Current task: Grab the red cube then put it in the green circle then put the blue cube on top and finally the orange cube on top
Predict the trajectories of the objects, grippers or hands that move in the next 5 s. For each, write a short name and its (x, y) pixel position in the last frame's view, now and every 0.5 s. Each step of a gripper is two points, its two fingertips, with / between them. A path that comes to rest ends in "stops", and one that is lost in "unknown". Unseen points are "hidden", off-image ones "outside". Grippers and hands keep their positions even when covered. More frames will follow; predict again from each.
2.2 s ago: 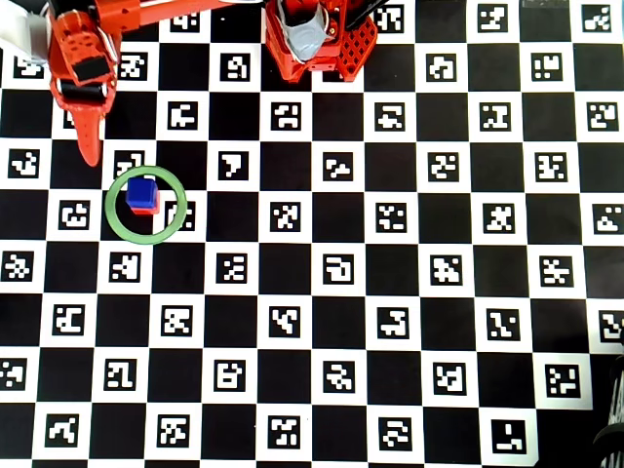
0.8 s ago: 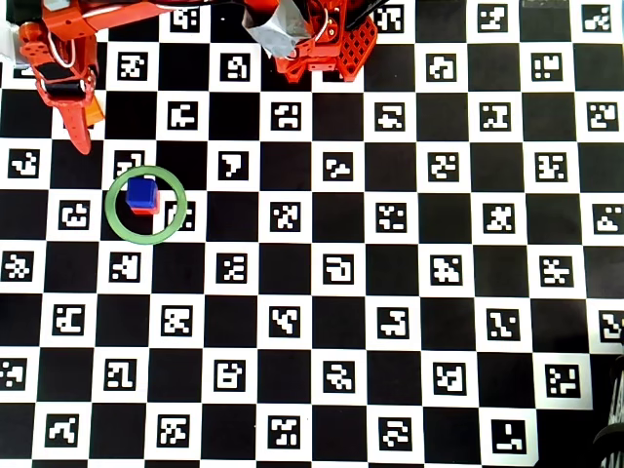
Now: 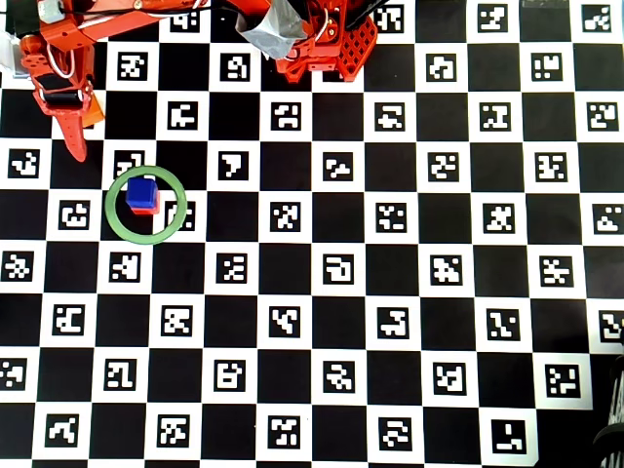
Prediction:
red robot gripper: (81, 161)/(79, 96) (82, 163)/(80, 98) (88, 163)/(81, 98) (98, 163)/(83, 98) (105, 163)/(85, 98) (106, 164)/(85, 98) (99, 138)/(84, 98) (92, 125)/(81, 97) (85, 119)/(74, 90) (76, 110)/(66, 80) (98, 148)/(92, 116)

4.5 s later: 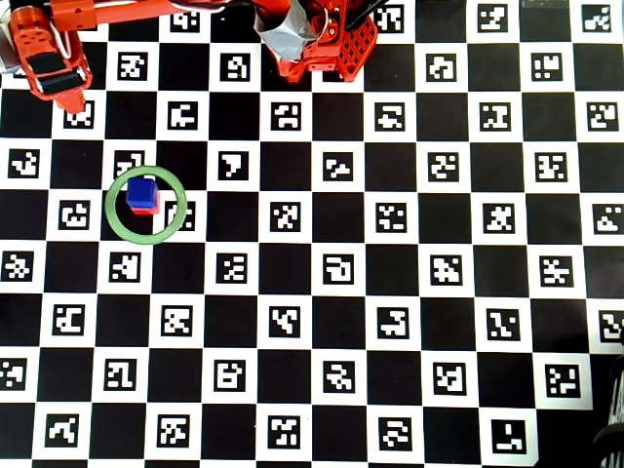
red robot gripper: (76, 110)/(66, 80) (98, 148)/(92, 116) (119, 186)/(118, 153) (125, 201)/(123, 168) (133, 203)/(130, 172) (137, 205)/(135, 173) (138, 210)/(136, 178) stops

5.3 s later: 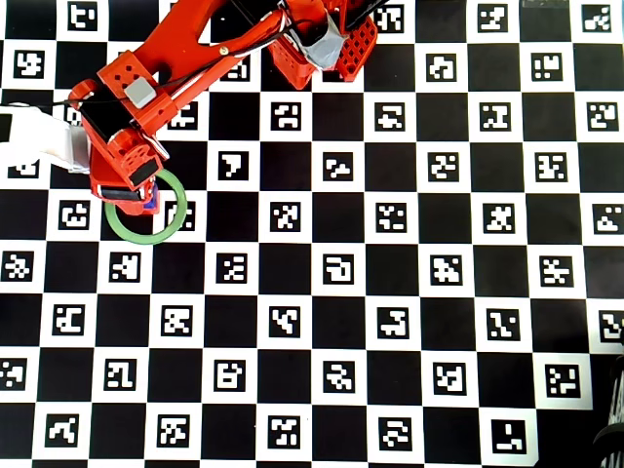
red robot gripper: (137, 210)/(136, 177) (136, 222)/(136, 177) (135, 235)/(136, 177) (134, 248)/(137, 177) (138, 244)/(141, 174) (142, 239)/(145, 171) (163, 229)/(165, 176) (217, 216)/(219, 194) (270, 217)/(268, 207) (306, 208)/(299, 203) (325, 187)/(317, 183)

